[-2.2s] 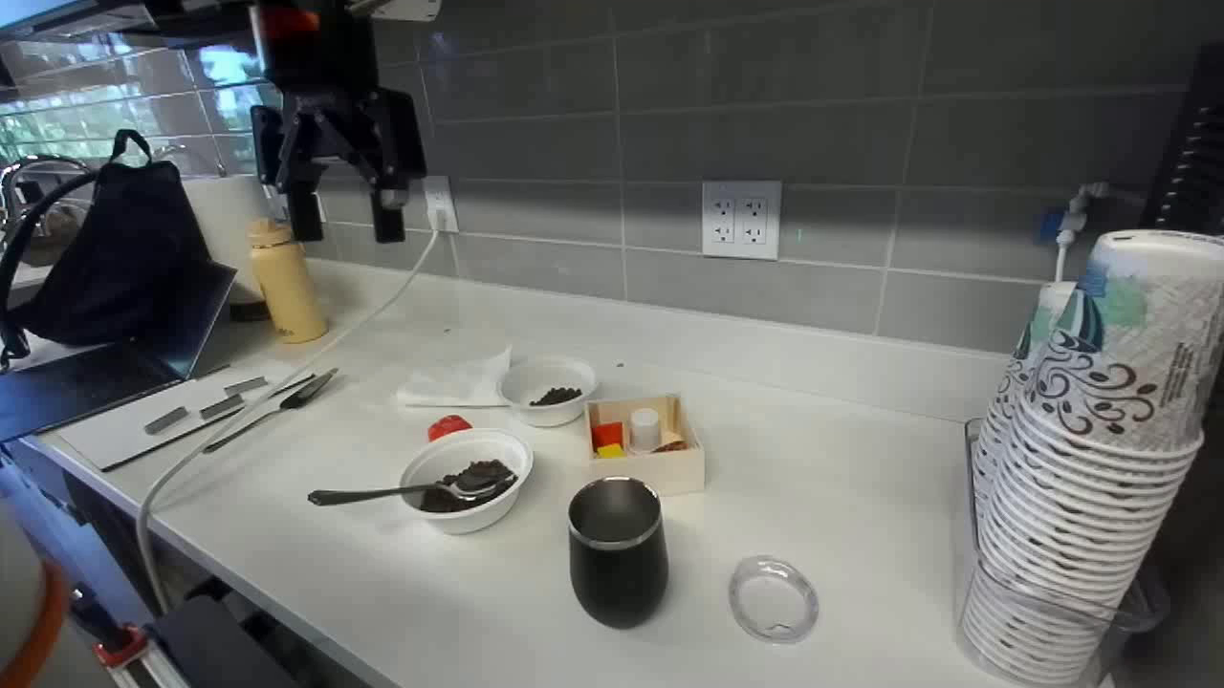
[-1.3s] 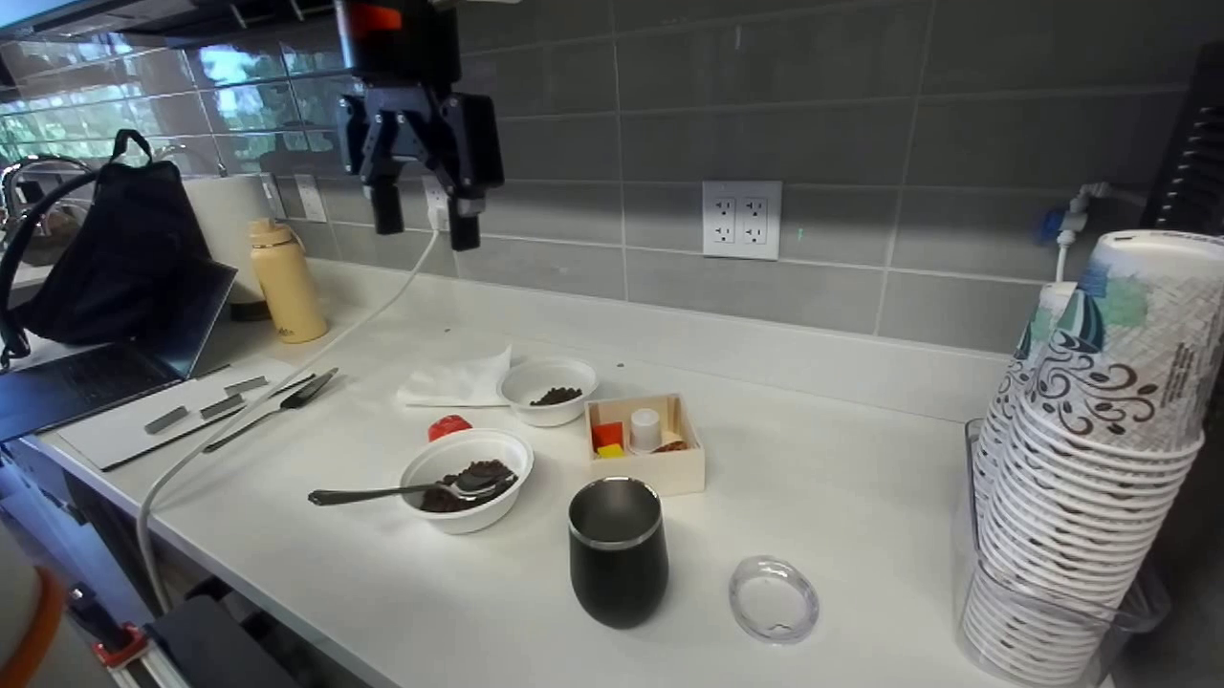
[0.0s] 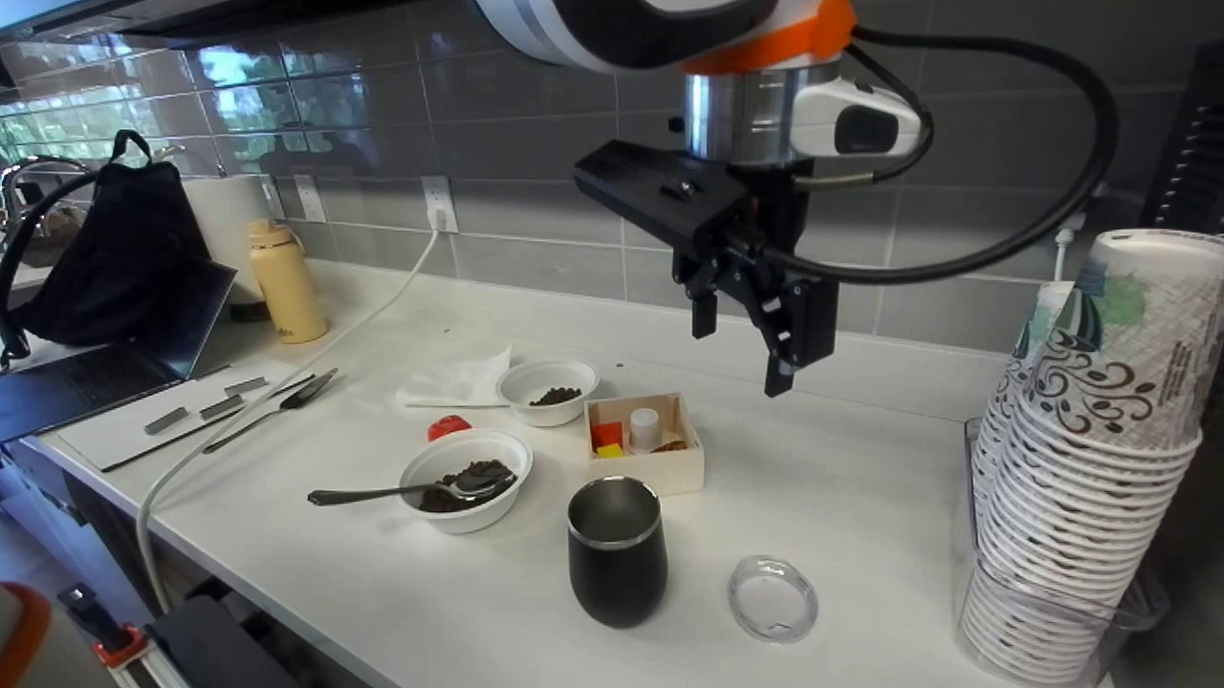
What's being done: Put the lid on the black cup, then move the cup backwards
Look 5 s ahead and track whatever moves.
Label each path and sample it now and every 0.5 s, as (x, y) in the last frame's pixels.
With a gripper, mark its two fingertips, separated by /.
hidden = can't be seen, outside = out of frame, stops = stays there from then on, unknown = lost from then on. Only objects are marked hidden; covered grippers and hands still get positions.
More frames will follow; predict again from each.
clear plastic lid: (773, 598) (773, 598) (773, 598) (772, 598) (771, 596) (773, 591) (759, 516) (688, 436) (615, 429) (608, 474) (613, 494)
gripper: (776, 392)/(707, 340) (784, 503)/(722, 434) (795, 596)/(742, 513) (792, 630)/(746, 547) (790, 642)/(745, 562) (790, 638)/(748, 562) (793, 557)/(745, 492) (714, 443)/(664, 394) (626, 460)/(578, 408) (627, 514)/(581, 453) (653, 522)/(606, 461)

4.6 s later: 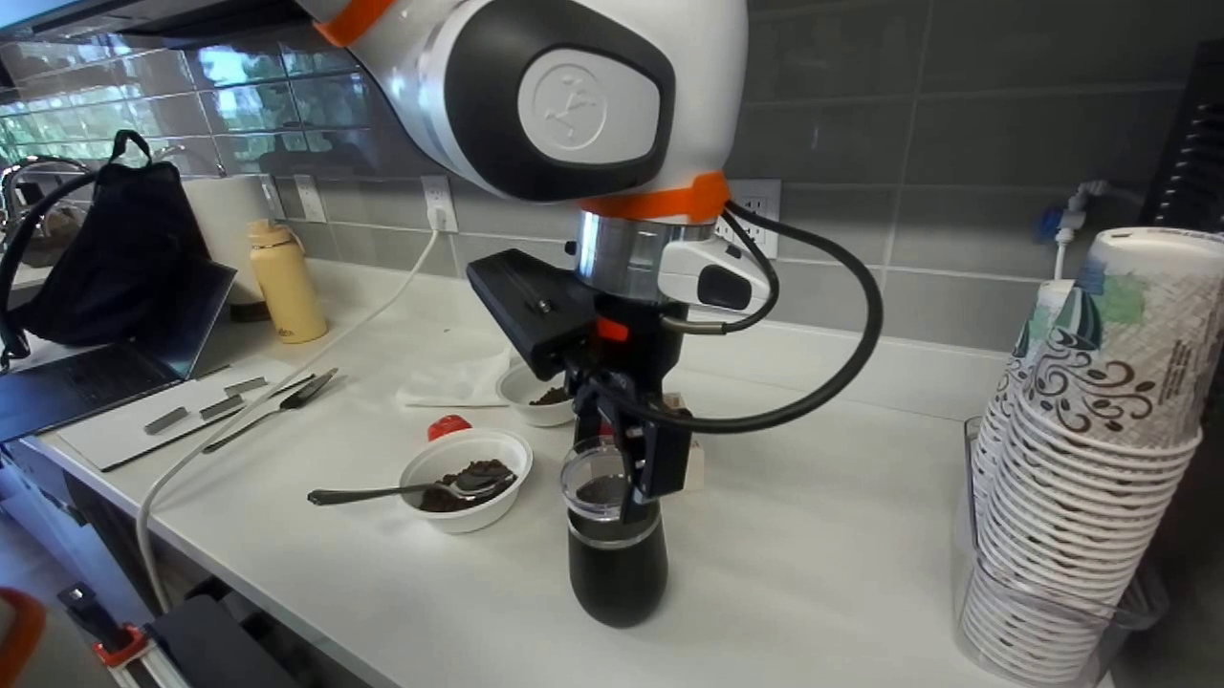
clear plastic lid: (606, 484) (615, 497) (619, 503) (618, 501) (616, 498) (616, 498) (615, 503) stops
gripper: (632, 517)/(587, 456) (653, 526)/(607, 466) (651, 535)/(605, 475) (646, 526)/(599, 470) (643, 525)/(596, 469) (642, 527)/(596, 471) (643, 531)/(596, 470) (640, 538)/(594, 477) (636, 546)/(590, 484) (640, 557)/(593, 495) (651, 553)/(605, 496)

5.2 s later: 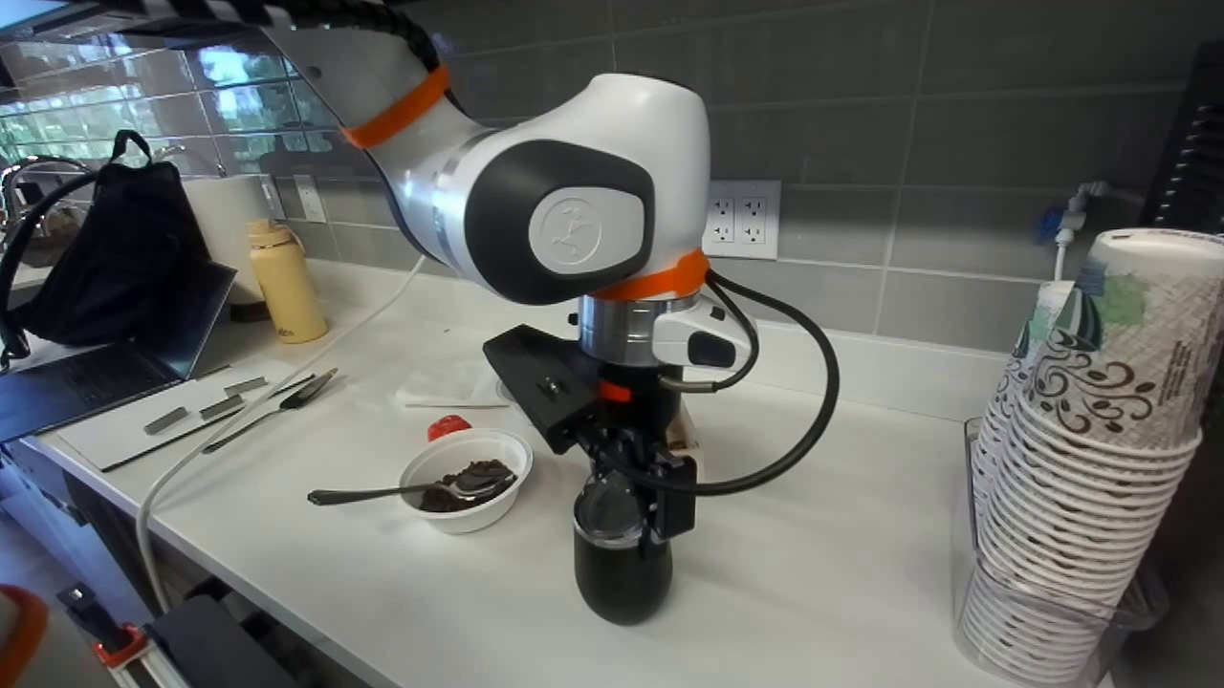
clear plastic lid: (620, 510) (650, 492) (711, 441) (748, 420) (761, 406) (760, 401) (771, 391) (776, 385) (777, 392) (779, 402) (780, 407)
black cup: (622, 552) (656, 534) (714, 484) (749, 464) (760, 450) (758, 445) (769, 433) (774, 425) (775, 431) (777, 441) (778, 445)
gripper: (651, 553)/(605, 496) (681, 538)/(633, 481) (749, 480)/(691, 431) (795, 463)/(724, 423) (802, 447)/(727, 416) (801, 437)/(728, 414) (810, 421)/(739, 403) (814, 416)/(746, 395) (811, 425)/(751, 397) (809, 439)/(756, 407) (814, 443)/(759, 408)

